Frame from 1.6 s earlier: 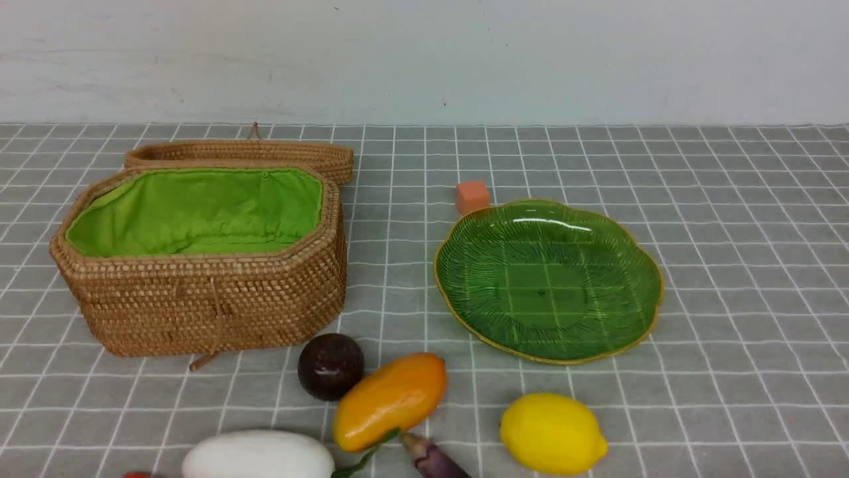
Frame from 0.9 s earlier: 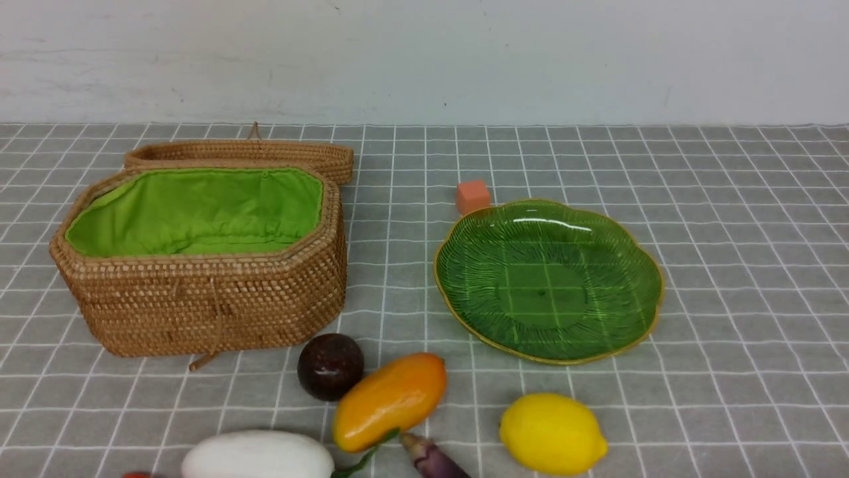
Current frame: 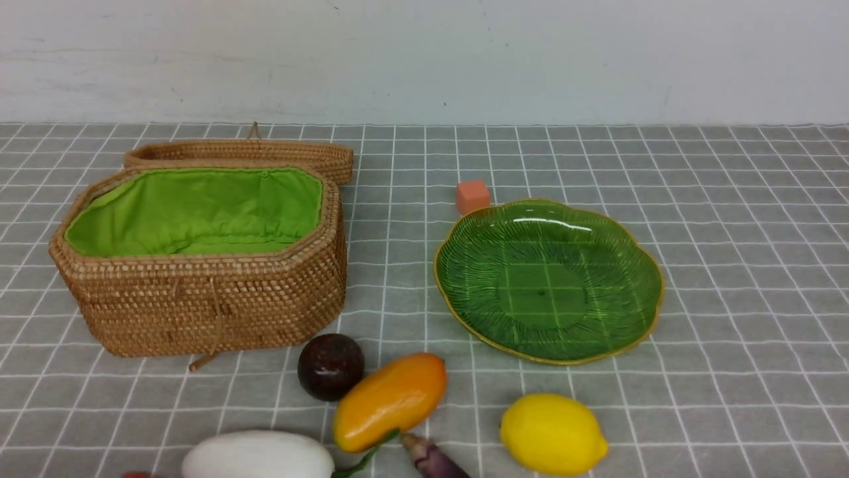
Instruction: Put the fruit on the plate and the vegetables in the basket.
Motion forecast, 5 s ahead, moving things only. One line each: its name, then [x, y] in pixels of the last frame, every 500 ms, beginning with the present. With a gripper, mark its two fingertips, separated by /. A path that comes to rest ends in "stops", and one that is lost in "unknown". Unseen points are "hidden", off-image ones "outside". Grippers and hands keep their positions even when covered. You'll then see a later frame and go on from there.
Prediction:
orange carrot with green leaves: [138, 475] [138, 475] [138, 475] hidden hidden hidden [204, 178] [225, 255] stops
white radish: [260, 459] [260, 459] [260, 459] [260, 459] [260, 459] [260, 459] [260, 459] [260, 459] [260, 459] [257, 462] [242, 421]
robot's left gripper: outside outside outside outside outside [174, 398]/[216, 362] [188, 184]/[209, 145] [152, 207]/[213, 165] [179, 424]/[233, 360] outside/[271, 436] [232, 474]/[269, 420]

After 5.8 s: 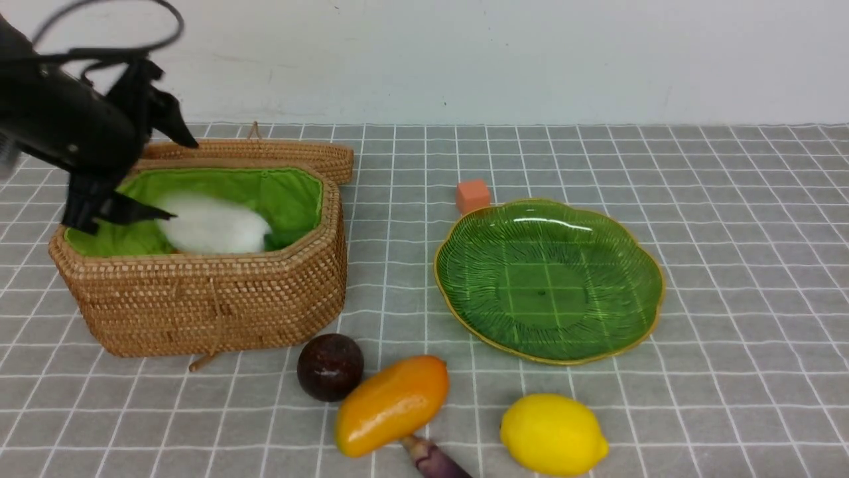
dark purple round fruit: [330, 366] [330, 366] [330, 366] [328, 362] [326, 346] [390, 305] [514, 260] [516, 285] [507, 288] stops
robot's left gripper: [166, 214]/[193, 152] [147, 162]/[209, 134] [246, 324]/[318, 321] [301, 375]/[364, 372] [291, 369]/[347, 370] [342, 307]/[402, 302] [498, 272]/[553, 268] [462, 251]/[529, 253] [291, 99]/[291, 99] [126, 414]/[126, 414] [105, 382]/[105, 382]

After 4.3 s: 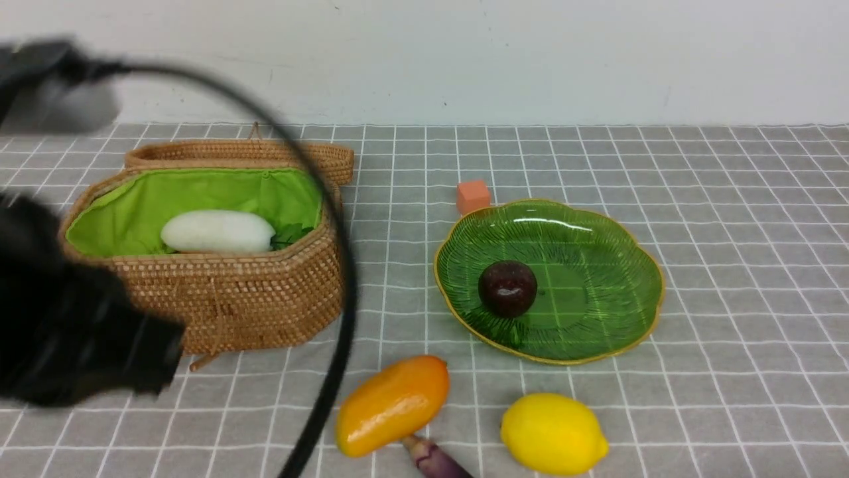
yellow lemon: [553, 433] [553, 433] [553, 433] [553, 433] [553, 433] [553, 433] [553, 433] [553, 433] [553, 433] [555, 411] [563, 330]
robot's left gripper: [154, 359]/[154, 359] [109, 435]/[109, 435] outside outside outside stops
robot's right gripper: outside outside outside outside outside outside outside outside outside [581, 431]/[623, 365] [554, 476]/[567, 415]

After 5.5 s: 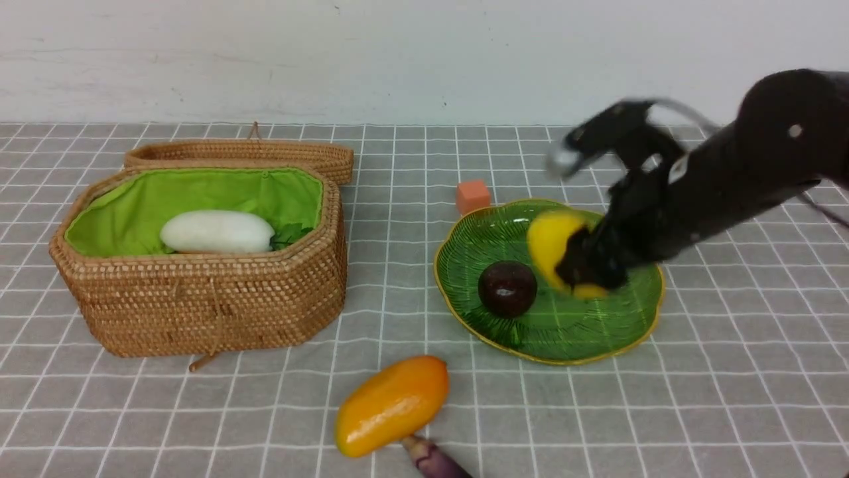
yellow lemon: [570, 254] [590, 262] [571, 276] stops
purple eggplant: [448, 471] [448, 471] [448, 471] [451, 473] [465, 413] [325, 225] hidden hidden hidden hidden hidden
orange mango: [393, 405] [393, 405] [393, 405] [393, 405] [393, 405] [393, 405] [393, 405] [393, 405] [438, 363] [483, 322] [542, 287]
robot's right gripper: [562, 274]/[603, 243] [572, 281]/[625, 269] [525, 367]/[576, 351] outside outside [247, 143]/[286, 118] [217, 186]/[267, 158] [339, 232]/[367, 170] [395, 436]/[378, 371] [432, 431]/[426, 376] [537, 287]/[566, 257]

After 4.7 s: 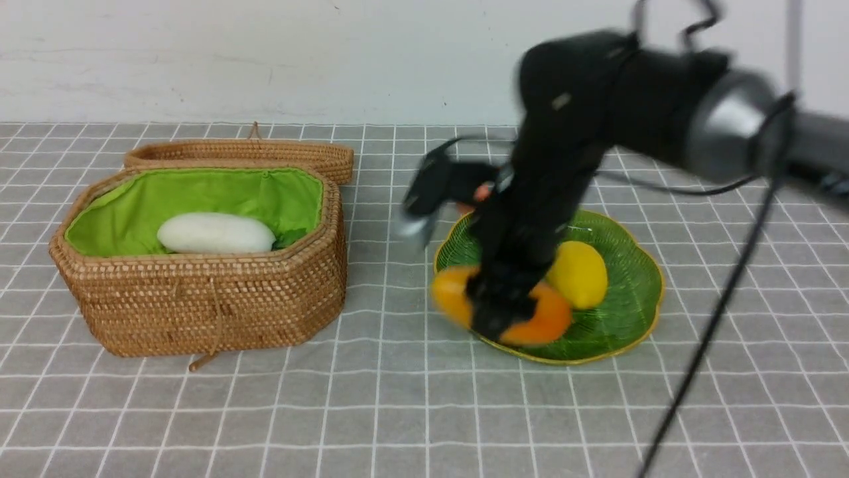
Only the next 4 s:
dark purple round fruit: hidden [507, 288] [480, 266] stops
orange mango: [501, 305] [569, 275] [552, 319] [549, 322] stops
robot's right gripper: [476, 340]/[488, 292] [537, 292]/[572, 261] [601, 228]/[639, 214] [803, 346]/[803, 346] [834, 450]/[835, 450] outside outside stops

